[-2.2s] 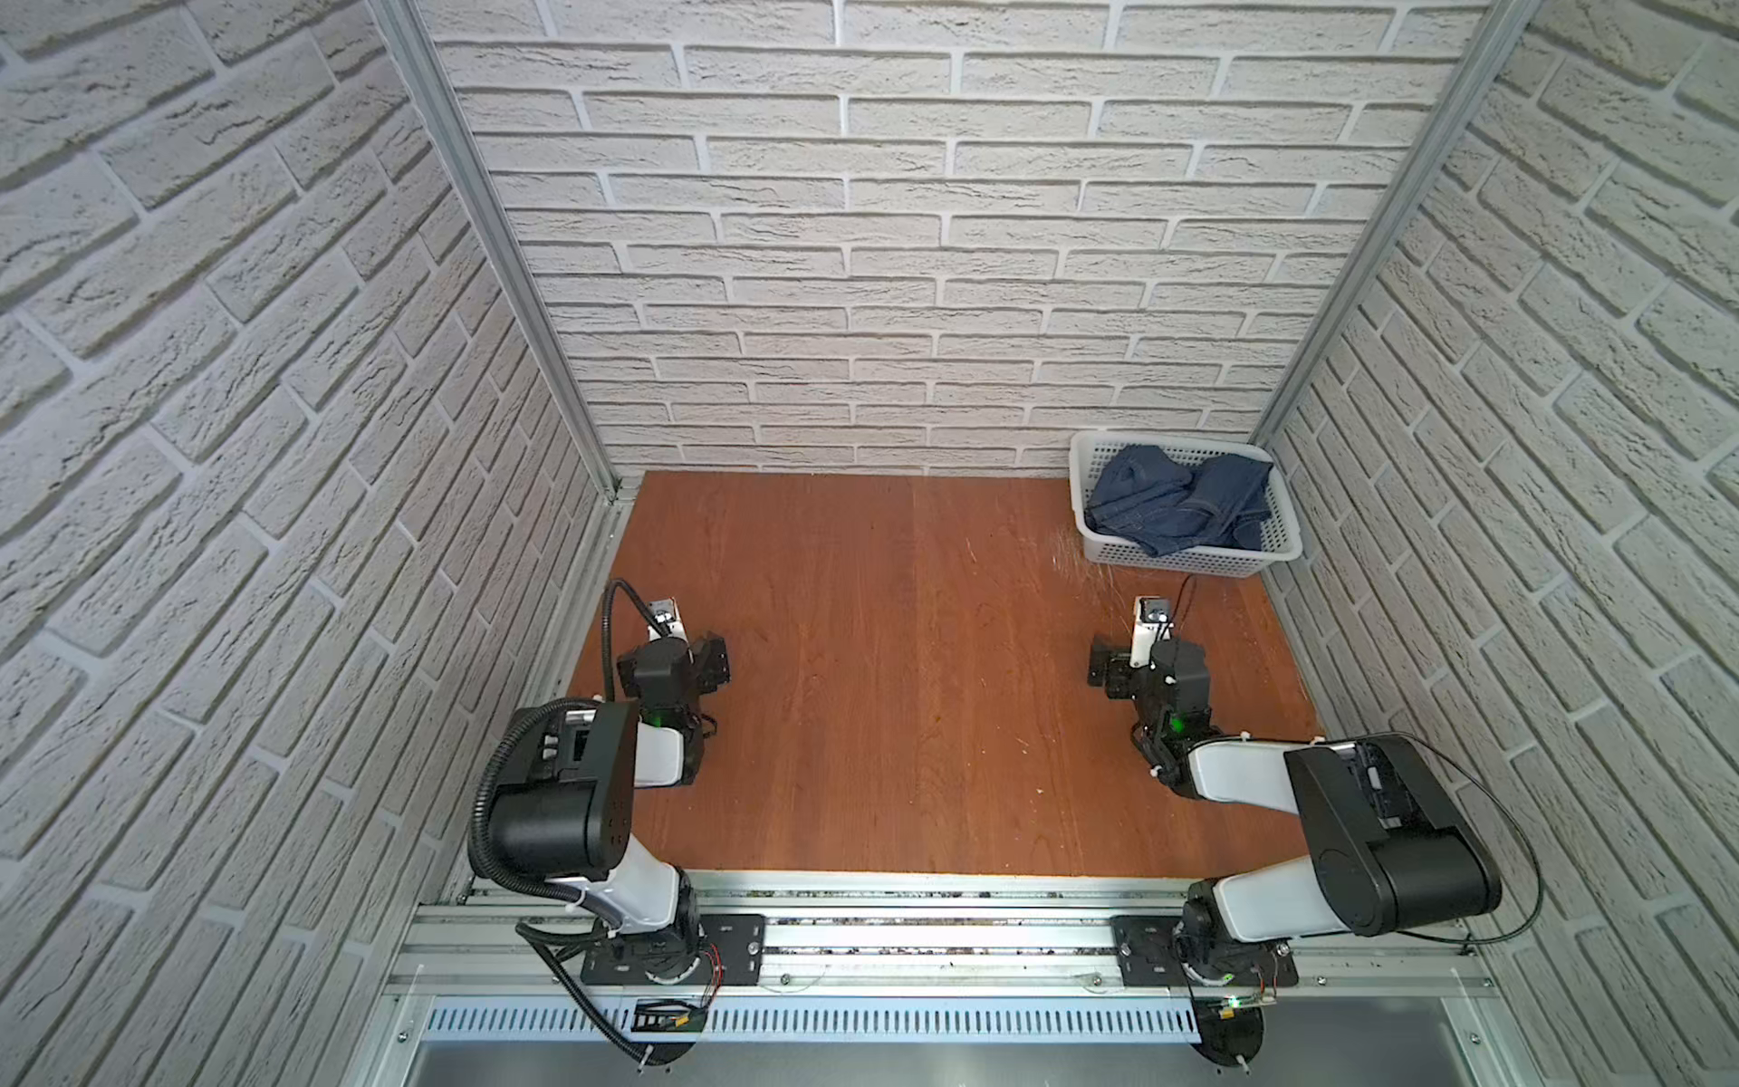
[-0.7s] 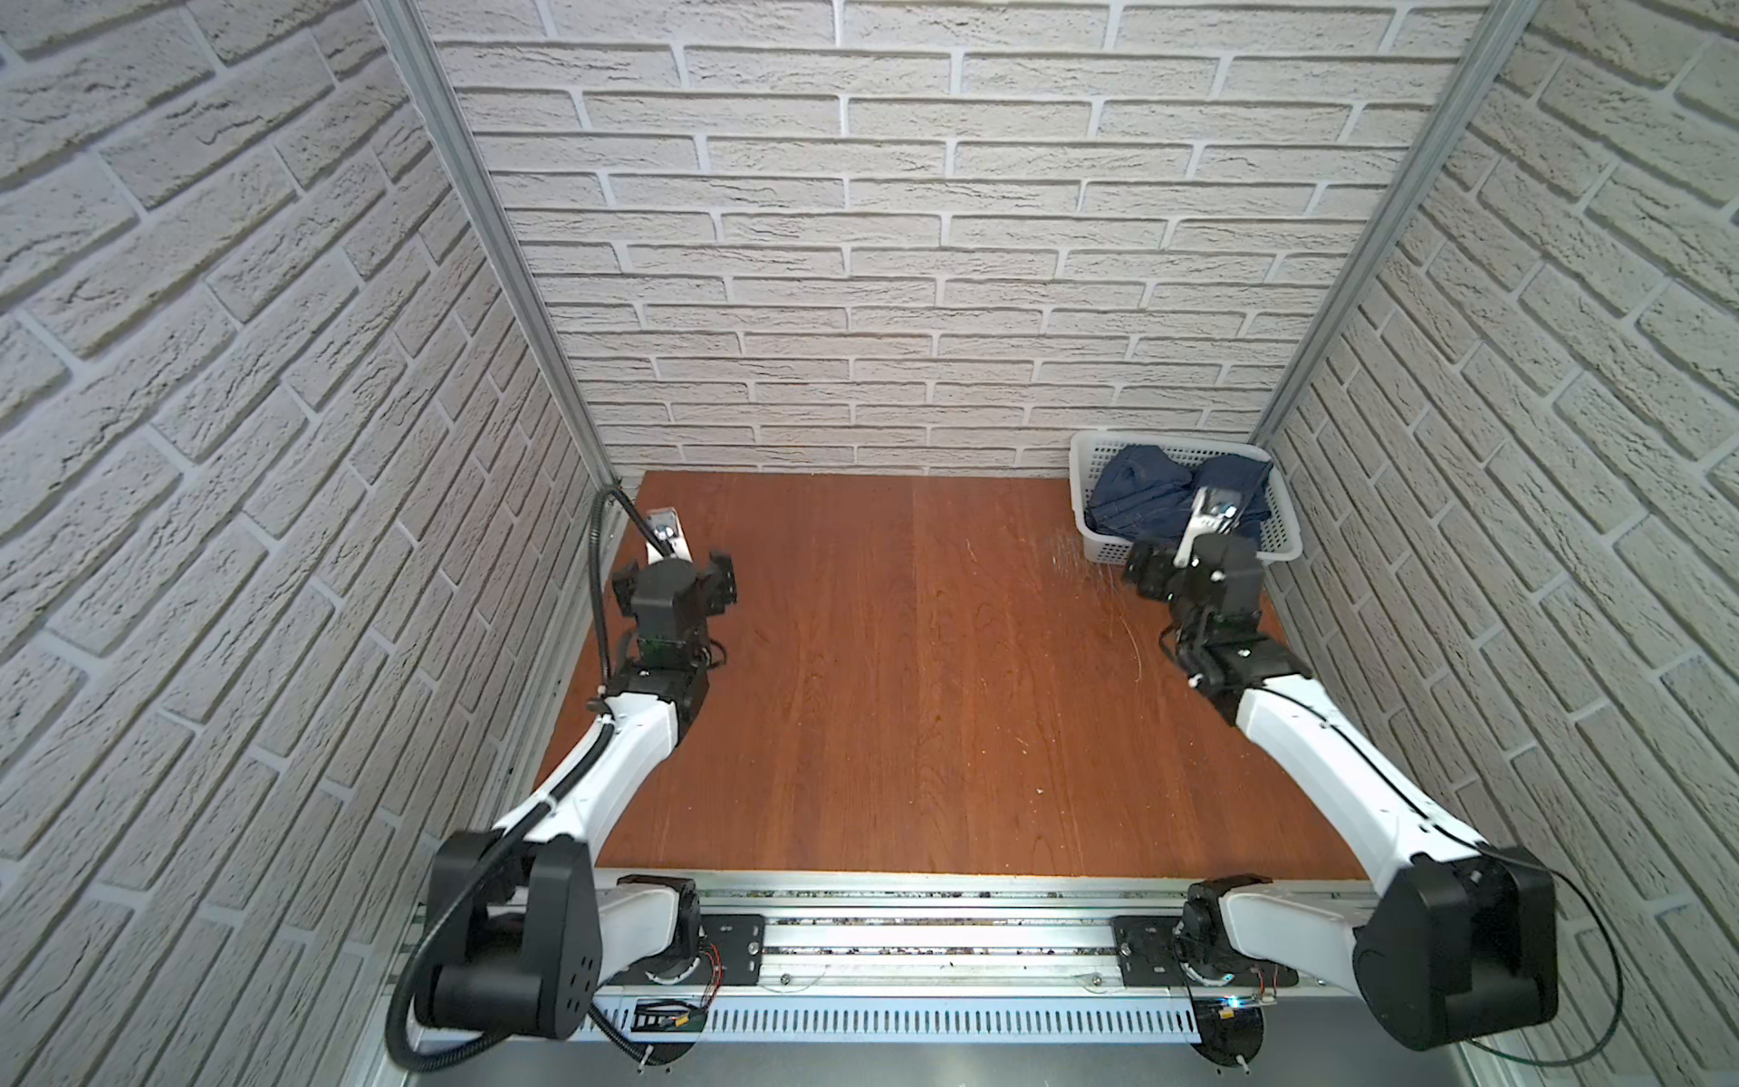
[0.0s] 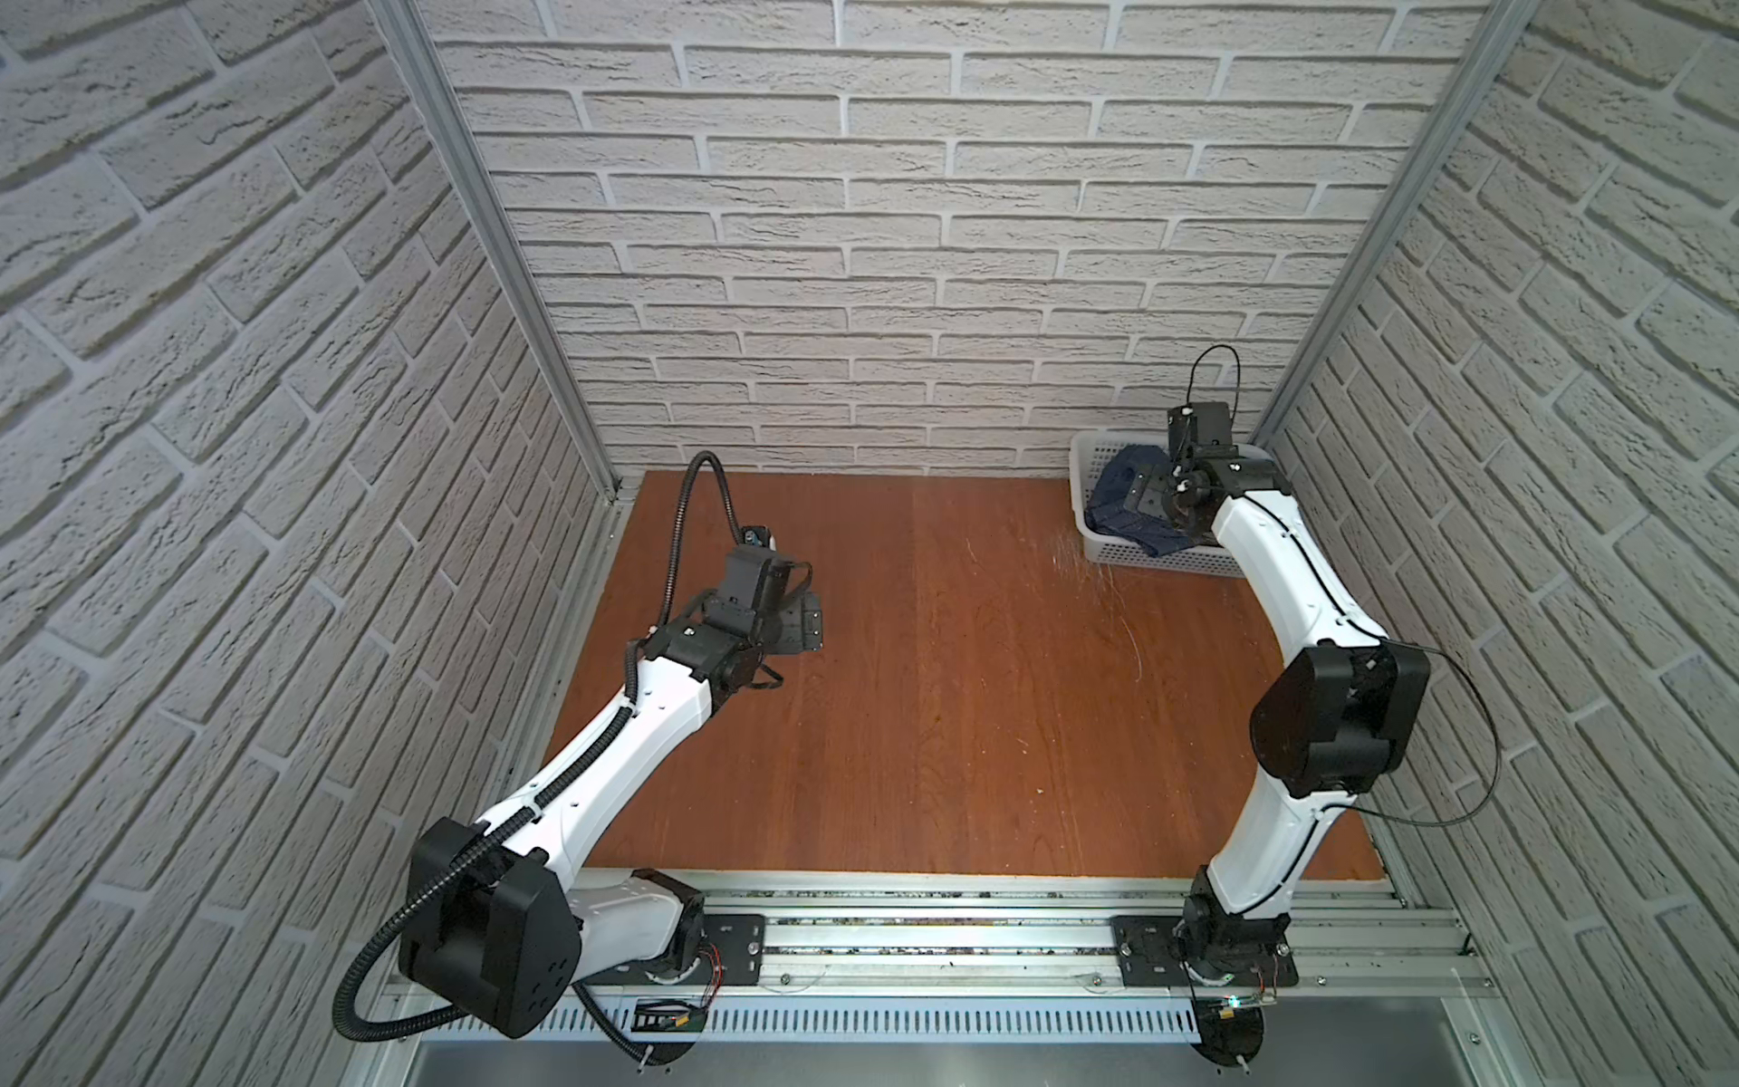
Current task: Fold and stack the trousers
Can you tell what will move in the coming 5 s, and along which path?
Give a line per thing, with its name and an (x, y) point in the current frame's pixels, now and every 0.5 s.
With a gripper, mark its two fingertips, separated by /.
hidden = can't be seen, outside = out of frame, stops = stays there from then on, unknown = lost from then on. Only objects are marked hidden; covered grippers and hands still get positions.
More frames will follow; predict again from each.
blue denim trousers: (1177, 503) (1177, 503) (1177, 503) (1157, 482) (1138, 462) (1090, 369) (1009, 322) (940, 412) (918, 569) (917, 636) (897, 636)
robot's left gripper: (740, 614)/(807, 602) (781, 625)/(846, 620) (794, 625)/(859, 623) (798, 619)/(863, 618) (796, 599)/(853, 598) (772, 606)/(824, 600) (724, 619)/(778, 608) (725, 629)/(785, 617) (701, 631)/(767, 616) (720, 641)/(794, 628) (796, 647)/(857, 632)
robot's right gripper: (1148, 496)/(1206, 518) (1182, 486)/(1231, 521) (1178, 485)/(1216, 525) (1154, 503)/(1171, 527) (1136, 479)/(1139, 484) (1128, 248)/(1131, 251) (983, 286)/(985, 286) (949, 262)/(949, 260) (890, 580)/(905, 579) (962, 578)/(1005, 571) (975, 672)/(1015, 666)

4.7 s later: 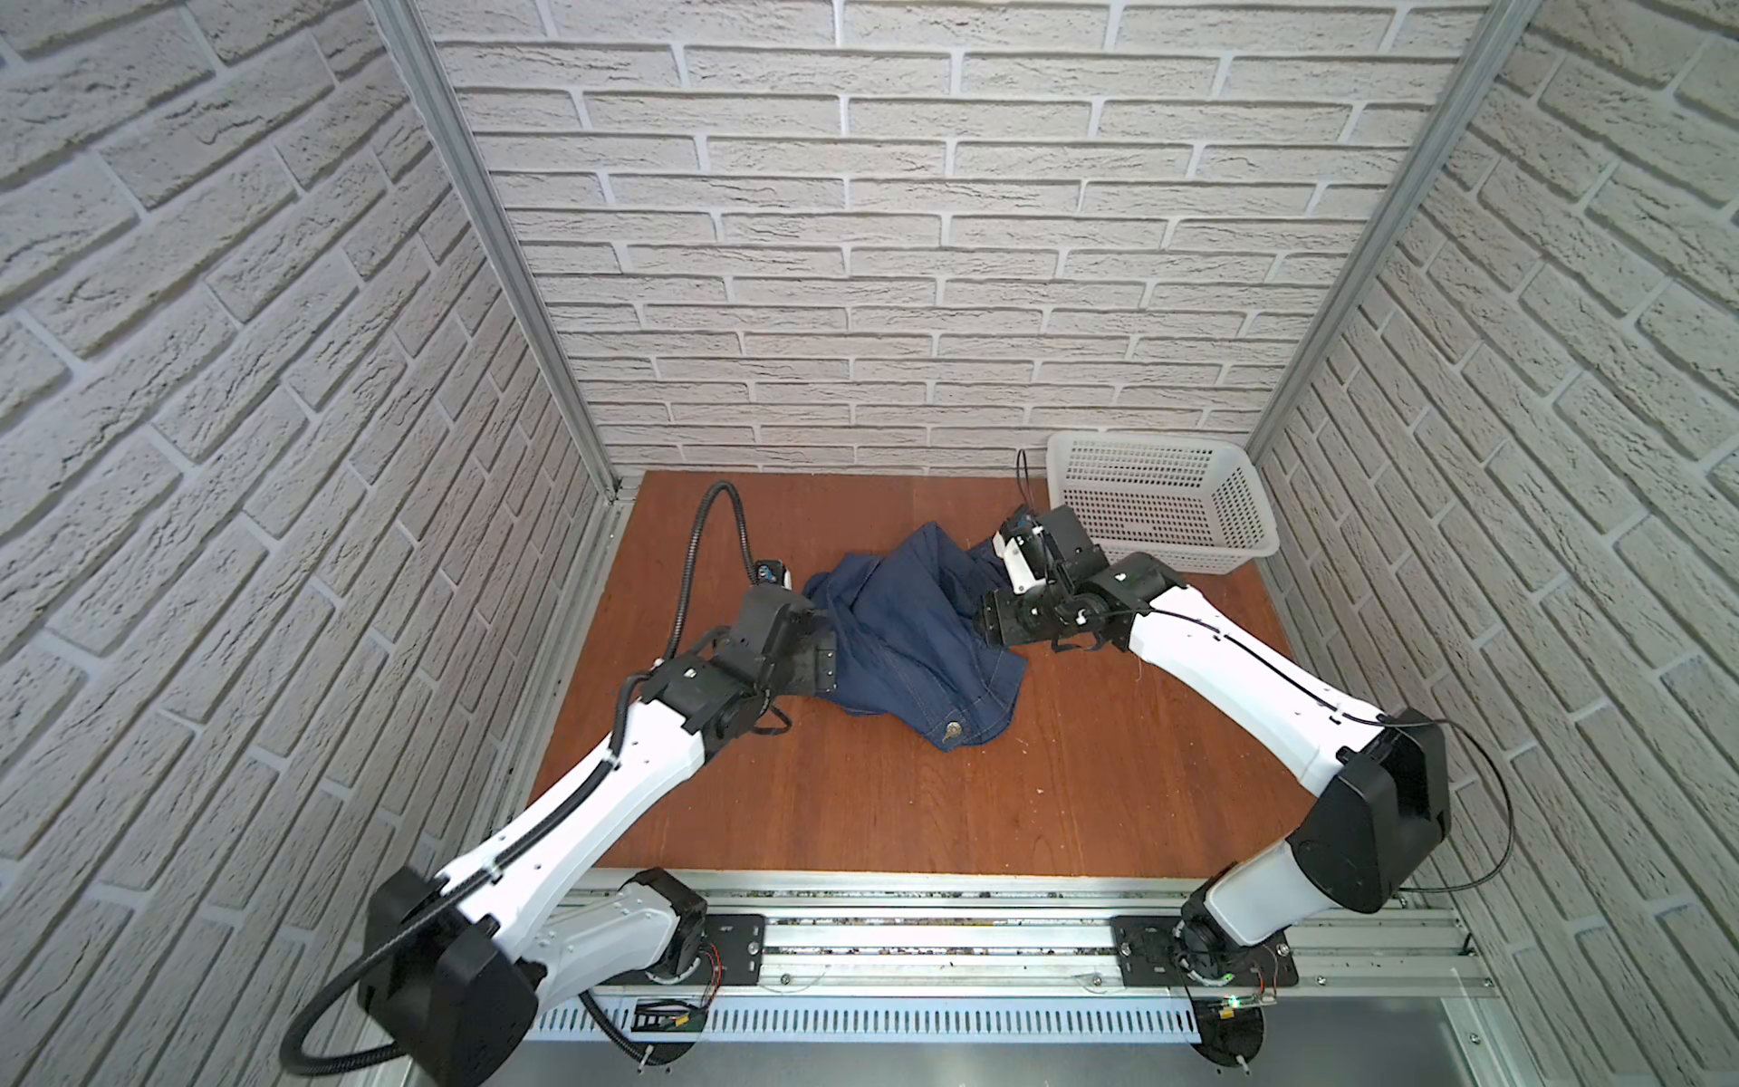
blue denim trousers: (916, 636) (885, 636) (854, 636) (844, 642) (920, 675) (996, 708) (1011, 715) (1011, 715) (1011, 716) (1007, 719) (997, 725)
robot's left gripper: (756, 648)/(825, 638) (814, 631)/(855, 617) (822, 612)/(822, 612) (715, 615)/(715, 615) (731, 689)/(778, 667) (748, 679)/(802, 651) (838, 613)/(885, 593) (908, 584)/(956, 575) (925, 588)/(975, 589) (930, 592)/(970, 600) (897, 600)/(898, 600)
robot's right gripper: (975, 624)/(1017, 617) (959, 674)/(997, 669) (972, 668)/(973, 667) (927, 623)/(928, 622) (1086, 652)/(1087, 651) (1103, 656)/(1135, 644) (1032, 670)/(1063, 666) (1035, 673)/(1066, 672) (1021, 641)/(1050, 643) (1035, 643)/(1063, 646) (1056, 647)/(1085, 652)

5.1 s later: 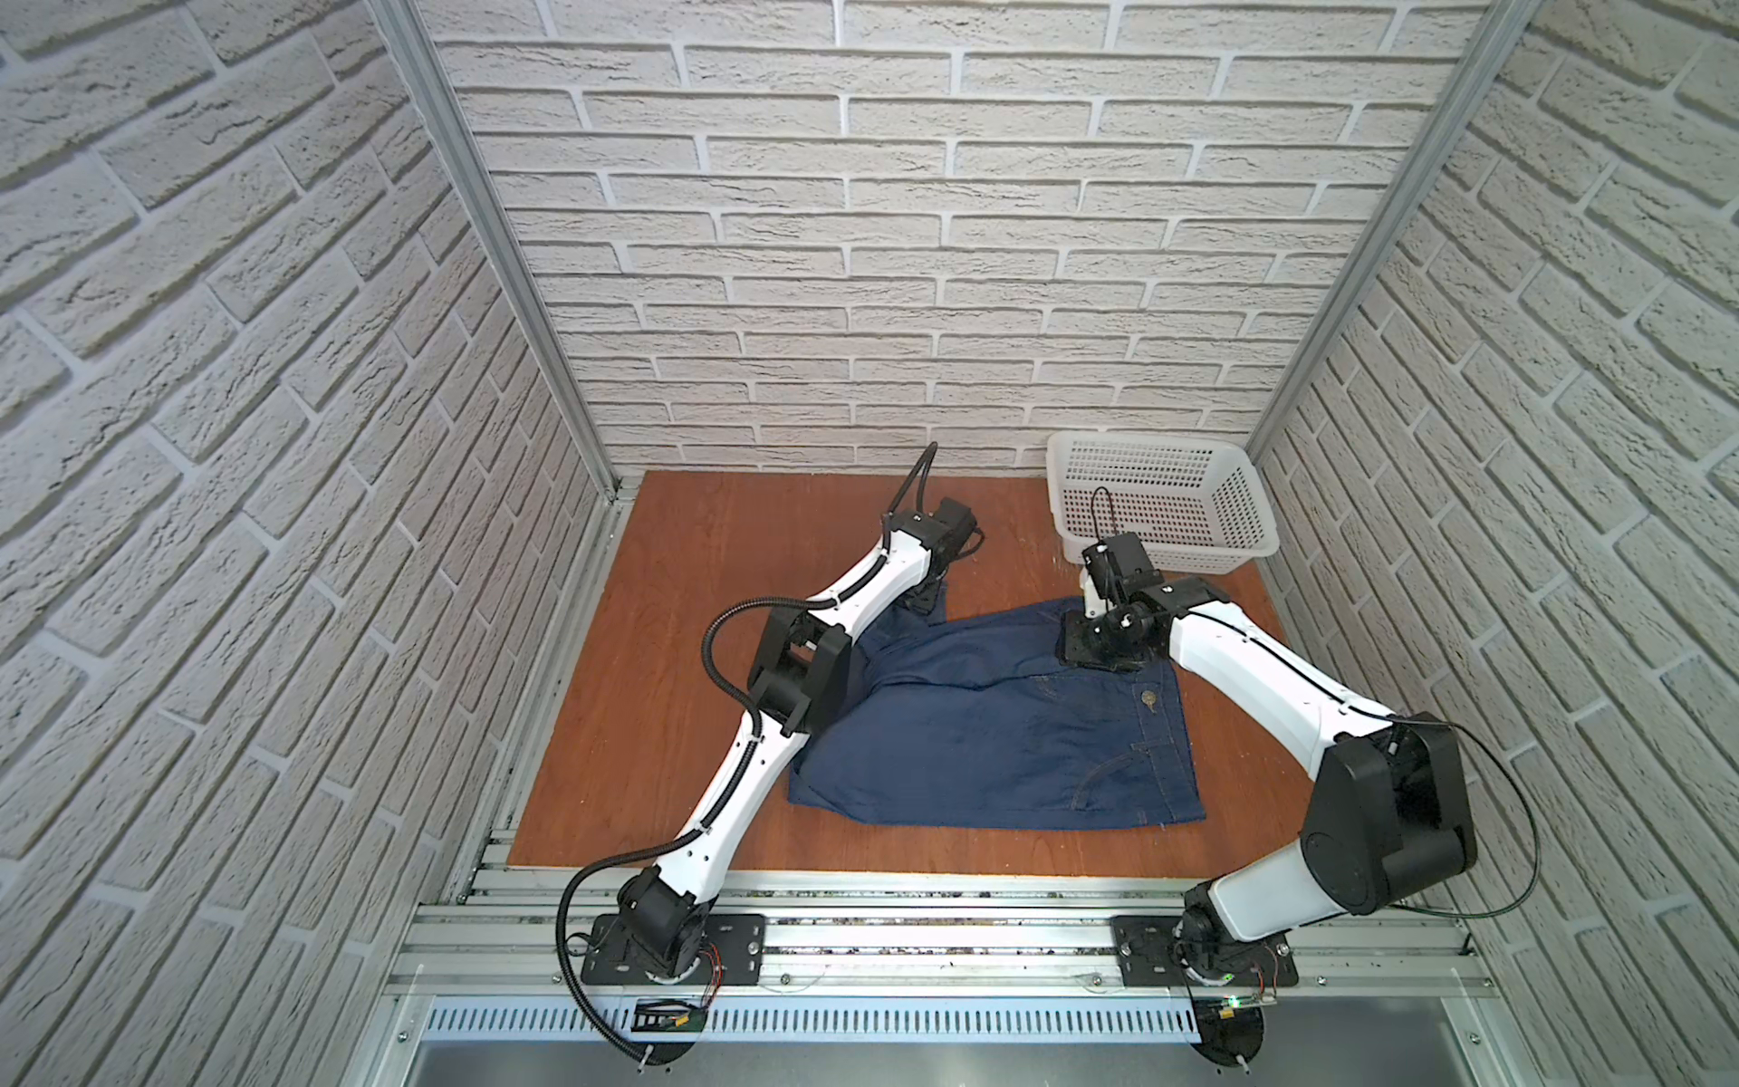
blue denim trousers: (995, 726) (967, 732) (940, 738) (931, 742) (948, 742) (966, 742) (973, 742) (973, 742) (973, 742) (967, 739) (961, 735)
robot's left gripper: (890, 600)/(891, 600) (807, 605)/(809, 605) (661, 623)/(662, 622) (565, 688)/(569, 683) (558, 703)/(599, 644) (593, 685)/(640, 632) (623, 718)/(670, 666) (662, 796)/(690, 737) (676, 766)/(683, 733) (682, 736)/(682, 732) (669, 687)/(670, 686)
robot's right gripper: (1059, 651)/(1088, 656) (1068, 662)/(1097, 667) (1072, 667)/(1102, 674) (1097, 688)/(1123, 699) (1144, 701)/(1169, 719) (1195, 643)/(1221, 667) (1159, 629)/(1182, 651) (1137, 631)/(1159, 652) stops

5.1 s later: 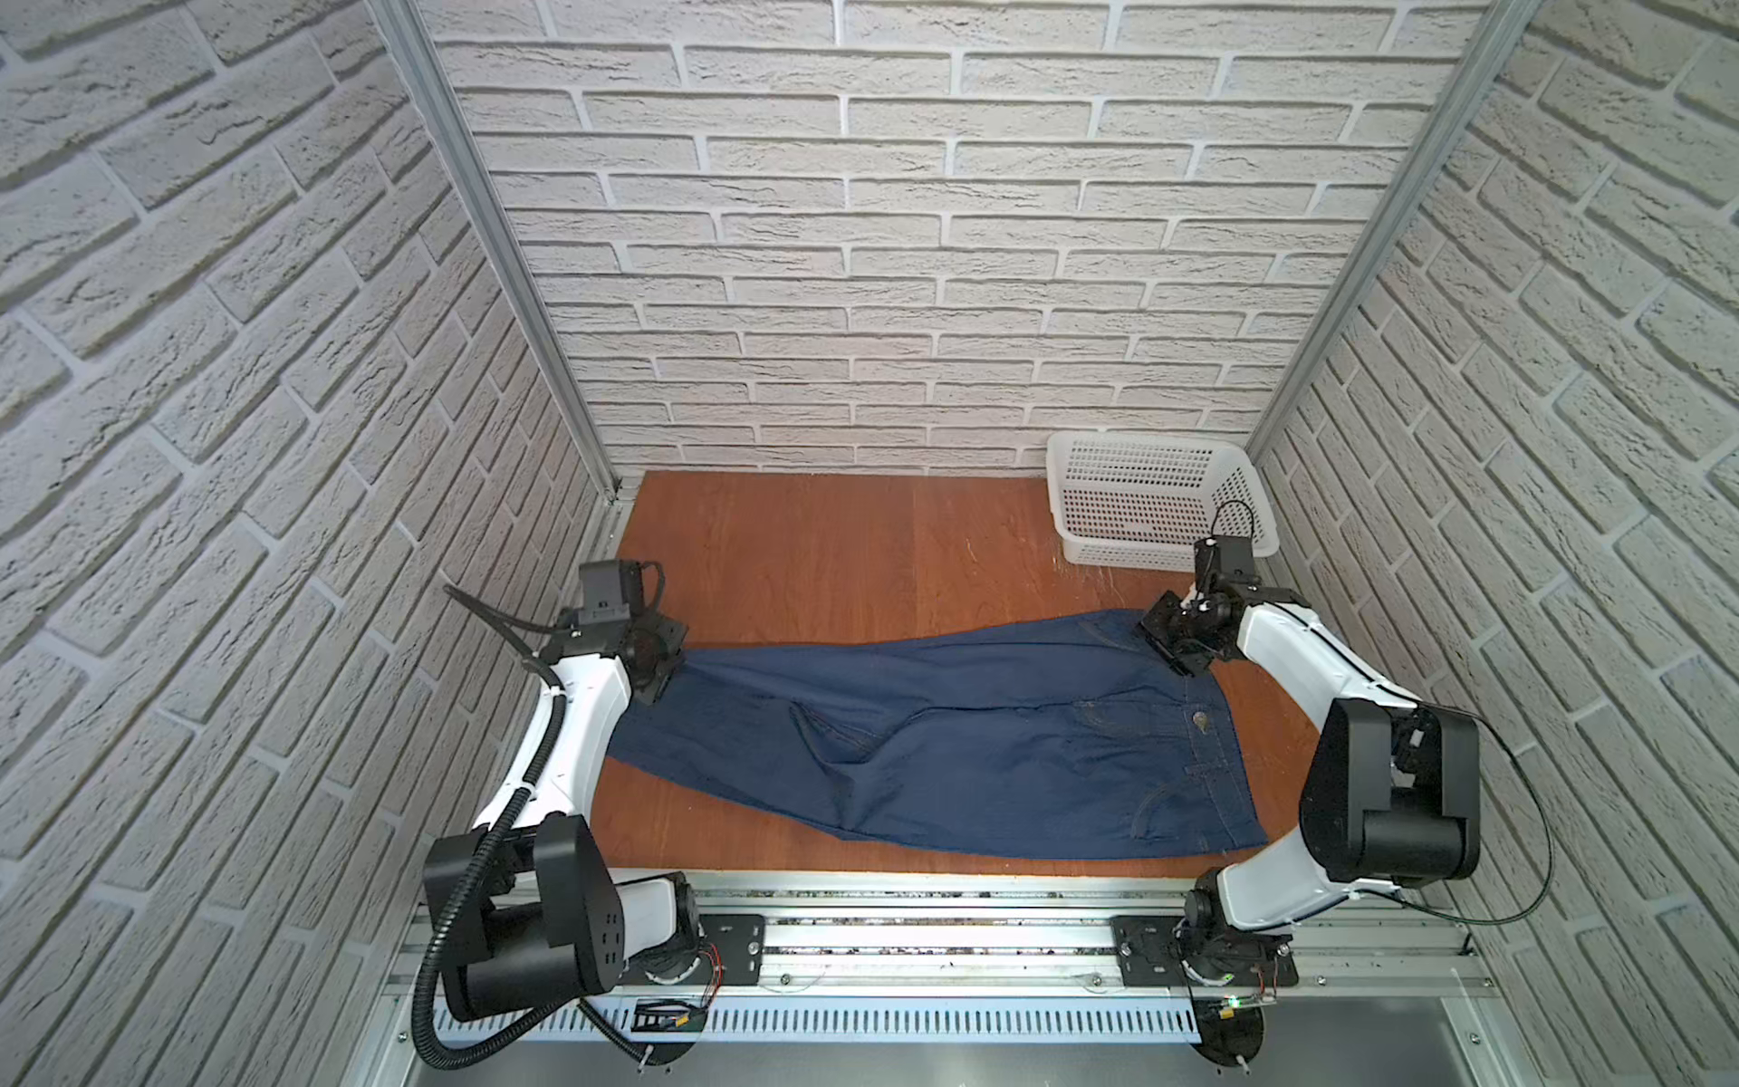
robot's left gripper: (665, 653)/(665, 652) (667, 586)/(674, 573) (640, 607)/(673, 566) (627, 715)/(657, 680) (597, 764)/(619, 727) (587, 762)/(610, 718) (559, 780)/(588, 718) (573, 778)/(594, 732) (581, 740)/(582, 739) (531, 696)/(531, 695) (544, 785)/(550, 766)
robot's right gripper: (1132, 632)/(1153, 652) (1133, 636)/(1154, 656) (1132, 647)/(1154, 667) (1124, 622)/(1144, 638) (1142, 625)/(1160, 640) (1159, 625)/(1181, 644) (1141, 663)/(1166, 682) (1125, 677)/(1151, 696) (1129, 672)/(1155, 691) (1134, 678)/(1160, 698) (1137, 692)/(1164, 712)

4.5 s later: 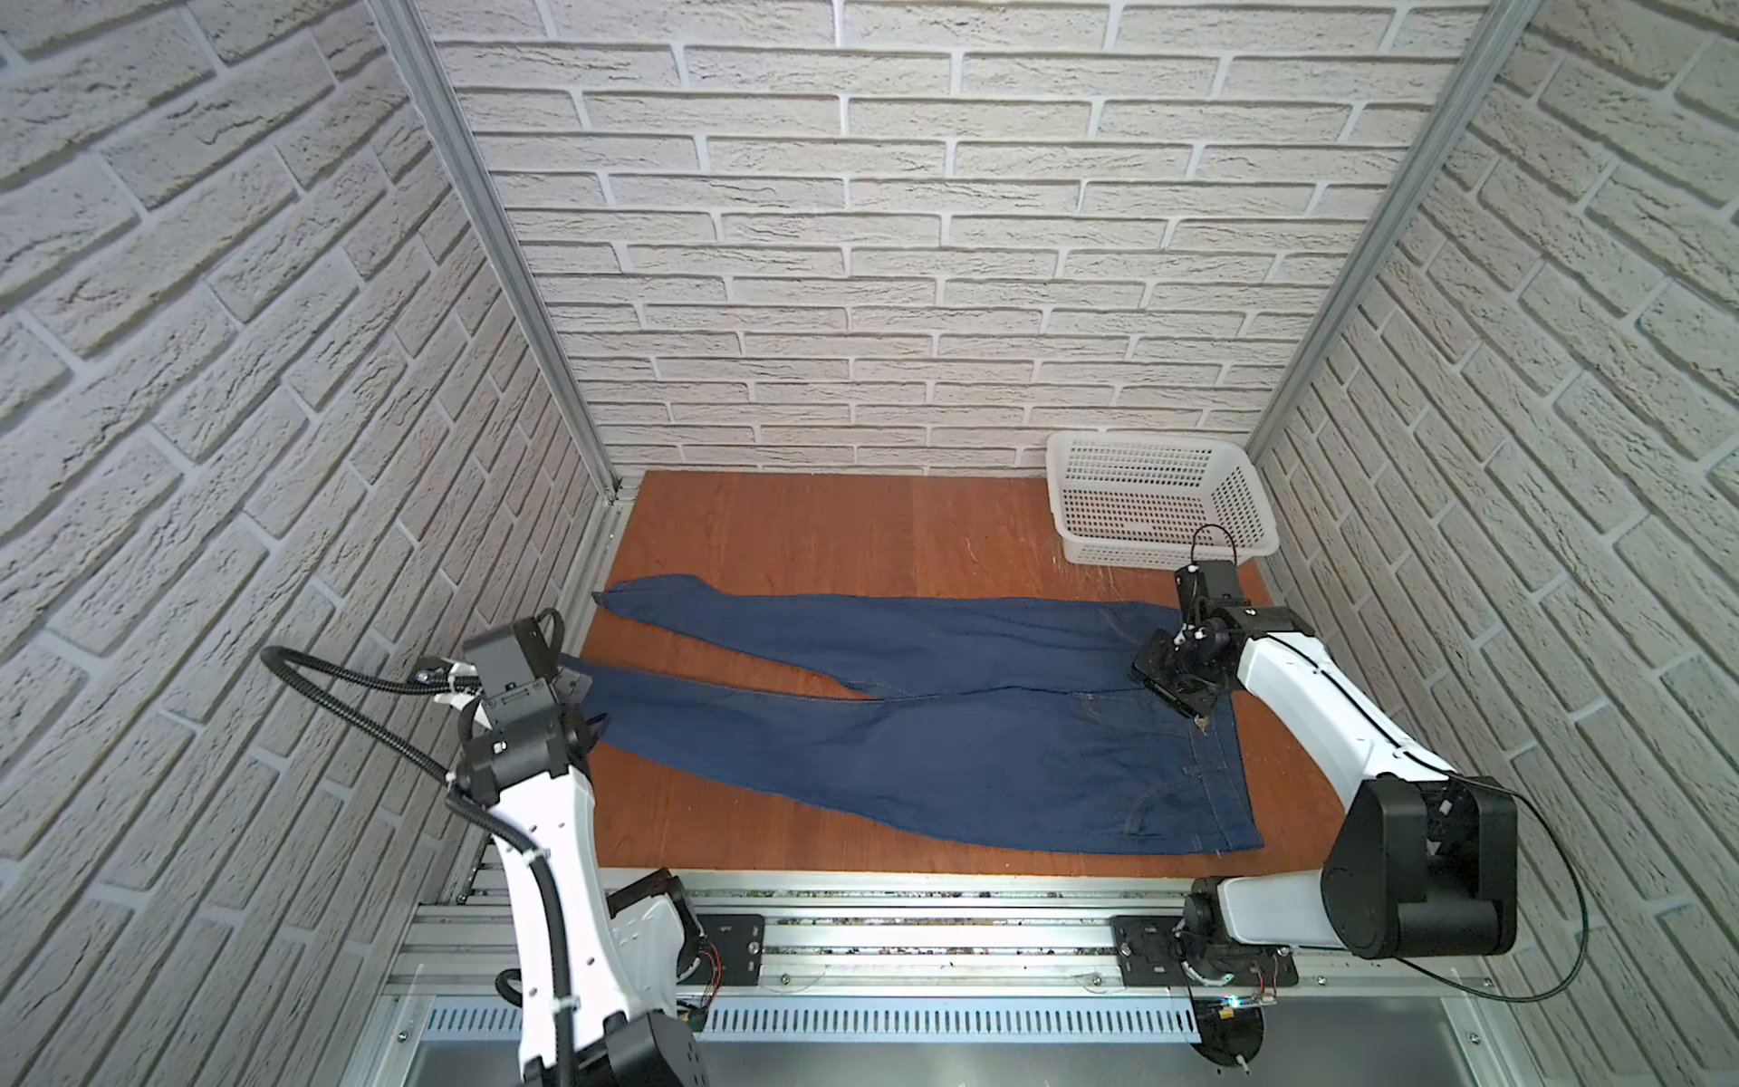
robot's left gripper: (531, 696)/(531, 695) (544, 785)/(550, 766) (576, 760)/(596, 721) (602, 762)/(614, 744) (577, 783)/(589, 764) (589, 680)/(617, 645) (619, 642)/(653, 609) (638, 620)/(650, 606) (673, 566)/(673, 566) (876, 573)/(876, 573) (1055, 638)/(1057, 638)
robot's right gripper: (1134, 678)/(1160, 698) (1137, 692)/(1164, 712) (1142, 726)/(1168, 747) (1134, 761)/(1159, 780) (1172, 766)/(1199, 788) (1152, 678)/(1181, 699) (1117, 615)/(1141, 634) (1102, 612)/(1124, 630) (1091, 615)/(1114, 632) (1100, 615)/(1124, 632) (1175, 599)/(1200, 619)

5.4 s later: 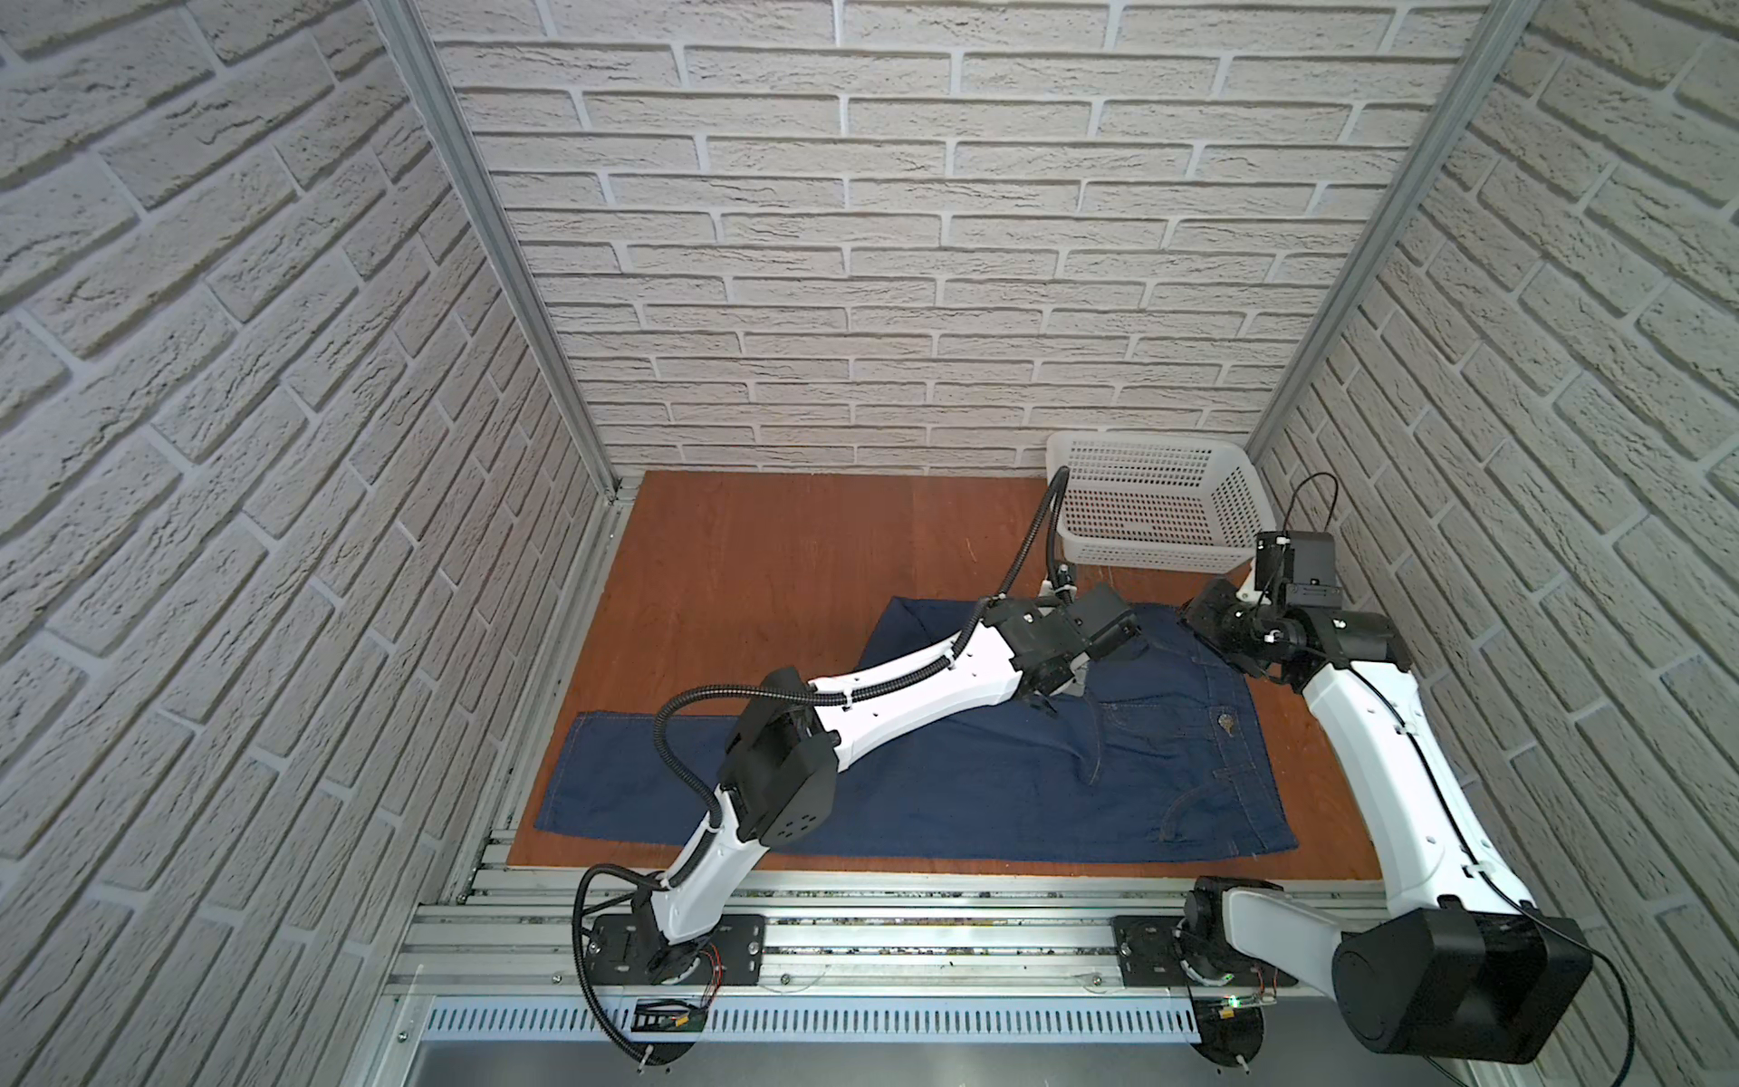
blue denim trousers: (967, 745) (967, 745) (967, 747) (965, 761) (965, 764) (951, 754) (934, 742) (916, 731) (891, 728) (823, 729) (823, 723)
robot's left gripper: (1022, 648)/(1064, 651) (1018, 646)/(1056, 652) (1048, 707)/(1080, 713) (1053, 745)/(1071, 750) (1057, 741)/(1067, 744) (1047, 719)/(1048, 719) (1001, 656)/(1003, 656) (995, 676)/(1006, 677) (998, 669)/(999, 669) (903, 586)/(903, 586) (905, 616)/(907, 615)
robot's right gripper: (1183, 611)/(1210, 632) (1152, 654)/(1176, 675) (1154, 652)/(1178, 673) (1154, 654)/(1178, 674) (1154, 654)/(1178, 674) (1154, 655)/(1178, 675) (1152, 659)/(1176, 679) (1146, 668)/(1169, 688) (1145, 667)/(1169, 686) (1116, 676)/(1140, 692) (1029, 669)/(1056, 680)

